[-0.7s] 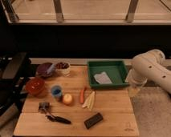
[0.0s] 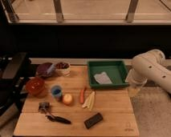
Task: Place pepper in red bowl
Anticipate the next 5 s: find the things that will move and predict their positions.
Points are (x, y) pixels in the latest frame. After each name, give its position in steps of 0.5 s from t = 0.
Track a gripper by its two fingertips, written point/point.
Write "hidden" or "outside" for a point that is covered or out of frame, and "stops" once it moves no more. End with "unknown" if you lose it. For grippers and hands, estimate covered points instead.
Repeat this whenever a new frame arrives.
robot's right gripper: (131, 98)/(127, 82) (131, 98)/(127, 82) (131, 98)/(127, 82) (131, 97)/(127, 81) (120, 94)/(111, 81) (109, 94)/(97, 82) (108, 94)/(96, 83) (100, 92)/(88, 82) (96, 91)/(85, 82) (92, 92)/(81, 84) (88, 96)/(77, 88)

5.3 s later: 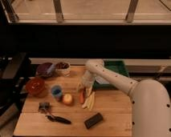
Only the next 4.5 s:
orange-red pepper: (83, 96) (81, 95) (80, 92) (77, 82) (72, 73) (70, 72) (61, 72) (48, 75) (37, 79) (32, 81)
robot's right gripper: (86, 96)/(77, 90) (83, 93)/(81, 92) (82, 90)/(81, 89) (79, 78)/(78, 77) (75, 70)/(74, 70) (76, 70)/(75, 69) (65, 68)/(65, 68) (52, 71)/(51, 70) (45, 76)/(35, 70) (41, 79)/(29, 72)

